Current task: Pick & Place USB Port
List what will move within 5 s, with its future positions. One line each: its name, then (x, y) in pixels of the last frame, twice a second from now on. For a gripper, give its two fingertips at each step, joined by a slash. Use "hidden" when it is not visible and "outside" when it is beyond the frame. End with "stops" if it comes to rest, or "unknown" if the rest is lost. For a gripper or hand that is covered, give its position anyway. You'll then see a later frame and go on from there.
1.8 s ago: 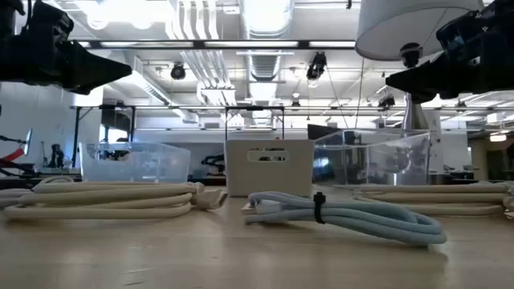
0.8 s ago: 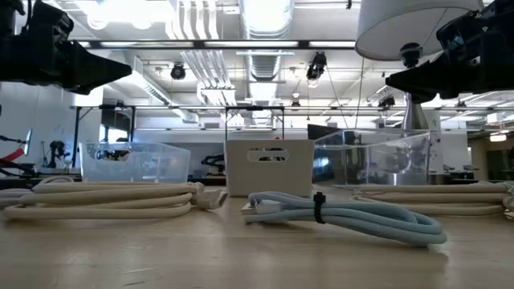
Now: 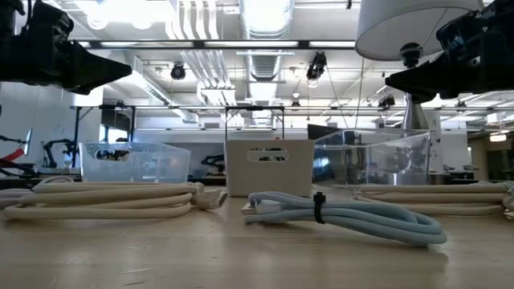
robot's left gripper: (129, 75)/(128, 74) (129, 75)/(128, 74) (129, 75)/(128, 74) (129, 75)/(128, 74) (129, 75)/(128, 74) (129, 75)/(128, 74) (129, 75)/(128, 74) (129, 66)/(128, 63) (127, 48)/(124, 43) (140, 36)/(134, 23) (137, 67)/(133, 56)
robot's right gripper: (389, 80)/(385, 82) (389, 80)/(386, 82) (389, 80)/(385, 83) (389, 80)/(386, 82) (389, 80)/(385, 83) (389, 80)/(386, 82) (388, 70)/(384, 72) (388, 61)/(385, 65) (394, 21)/(391, 26) (370, 12)/(363, 24) (339, 34)/(334, 44)

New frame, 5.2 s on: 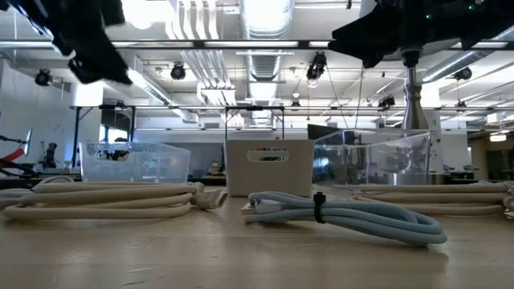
white coiled USB cable: (18, 194) (17, 195) (17, 196) (16, 197) (70, 163) (124, 129) (145, 145) (147, 173) stops
robot's left gripper: (129, 86)/(125, 73) (89, 131)/(91, 119) (44, 174)/(59, 170) (45, 192)/(53, 192) (137, 104)/(139, 102) (170, 87)/(171, 87) (158, 142)/(159, 143) (159, 168)/(159, 170) (163, 159)/(165, 163) (176, 117)/(179, 118) (194, 81)/(195, 79)
robot's right gripper: (330, 37)/(327, 47) (327, 41)/(323, 51) (327, 44)/(324, 53) (327, 44)/(324, 53) (327, 44)/(324, 53) (327, 44)/(324, 53) (328, 44)/(324, 54) (328, 45)/(324, 54) (328, 45)/(324, 54) (334, 62)/(330, 71) (373, 97)/(369, 108)

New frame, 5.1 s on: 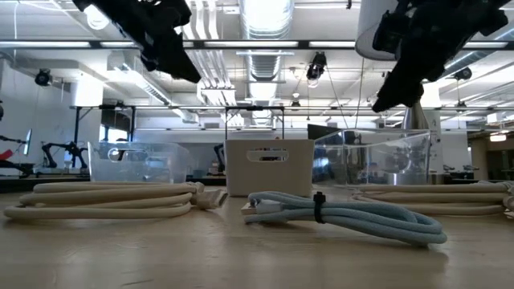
white coiled USB cable: (487, 189) (487, 189) (487, 189) (487, 189) (487, 189) (487, 180) (465, 132) (363, 74) (310, 31) stops
robot's left gripper: (197, 78)/(198, 76) (201, 71)/(201, 68) (203, 68)/(204, 65) (203, 68)/(204, 65) (203, 68)/(204, 65) (203, 68)/(204, 65) (204, 68)/(205, 66) (238, 72)/(239, 68) (287, 65)/(290, 62) (302, 47)/(305, 42) (306, 38)/(308, 32)
robot's right gripper: (380, 99)/(376, 111) (465, 151)/(468, 156) (470, 166)/(475, 164) (485, 191)/(492, 185) (491, 196)/(494, 192) (475, 180)/(476, 180) (464, 130)/(464, 130) (335, 60)/(335, 60) (304, 22)/(304, 23) stops

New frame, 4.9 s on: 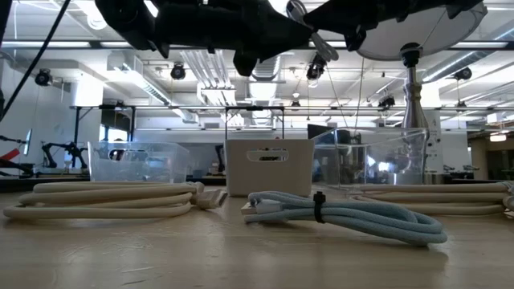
white coiled USB cable: (311, 31) (311, 31) (309, 26) (306, 28) (303, 34) (303, 39) (302, 36) (302, 38) (285, 44) (244, 55) (180, 94)
robot's left gripper: (305, 39)/(308, 33) (304, 46)/(308, 37) (303, 43)/(311, 28) (313, 35)/(320, 23) (315, 48)/(316, 46) (313, 54)/(315, 52) (312, 54)/(314, 52) (313, 52)/(314, 50) (312, 56)/(313, 54) (287, 63)/(288, 62) (179, 110)/(180, 111)
robot's right gripper: (304, 22)/(304, 23) (304, 23)/(304, 23) (302, 15)/(302, 15) (295, 13)/(295, 13) (297, 20)/(297, 21) (300, 27)/(300, 27) (299, 22)/(299, 22) (300, 25)/(300, 25) (305, 30)/(303, 35) (313, 15)/(311, 22) (314, 20)/(312, 26)

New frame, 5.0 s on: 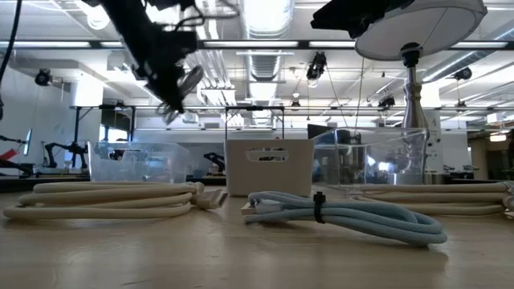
white coiled USB cable: (180, 94) (155, 140) (145, 170) stops
light blue braided USB cable: (345, 218) (345, 218) (345, 218) (345, 218) (345, 218) (345, 218) (345, 218) (345, 218) (345, 218) (350, 208) (301, 145)
robot's left gripper: (179, 110)/(180, 111) (148, 153)/(149, 154) (137, 177)/(139, 179) (149, 156)/(153, 161) (182, 100)/(186, 99) (230, 58)/(229, 54) (261, 91)/(256, 86) (271, 130)/(255, 127) (281, 195)/(258, 201) (275, 216)/(267, 220) (256, 152)/(254, 152)
robot's right gripper: (314, 20)/(312, 26) (316, 28)/(314, 33) (316, 30)/(314, 34) (317, 28)/(314, 33) (321, 21)/(316, 30) (322, 25)/(318, 35) (323, 27)/(319, 37) (328, 36)/(324, 47) (337, 60)/(332, 69) (347, 84)/(342, 90) (347, 85)/(342, 91)

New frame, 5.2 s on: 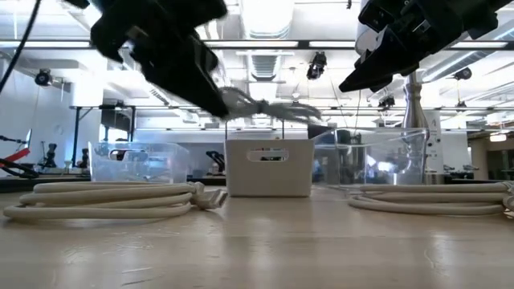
light blue braided USB cable: (267, 108) (185, 92) (139, 133) (136, 156) (138, 165) stops
thick beige coiled power cord: (114, 201) (114, 201) (114, 201) (114, 201) (114, 201) (114, 201) (114, 201) (113, 201) (123, 199) (183, 165) (251, 116)
robot's left gripper: (226, 111)/(224, 111) (152, 80)/(153, 81) (114, 132)/(115, 133) (118, 136)/(119, 138) (124, 133)/(126, 136) (185, 80)/(186, 76) (182, 118)/(177, 114) (173, 173)/(165, 177) (161, 194)/(152, 197) (191, 164)/(190, 164) (263, 70)/(263, 70)
robot's right gripper: (347, 84)/(341, 90) (347, 84)/(341, 89) (346, 83)/(341, 89) (346, 83)/(340, 88) (345, 82)/(340, 88) (350, 72)/(344, 79) (363, 56)/(354, 66) (352, 76)/(344, 85) (329, 73)/(321, 80) (324, 91)/(316, 97) (377, 103)/(368, 111)

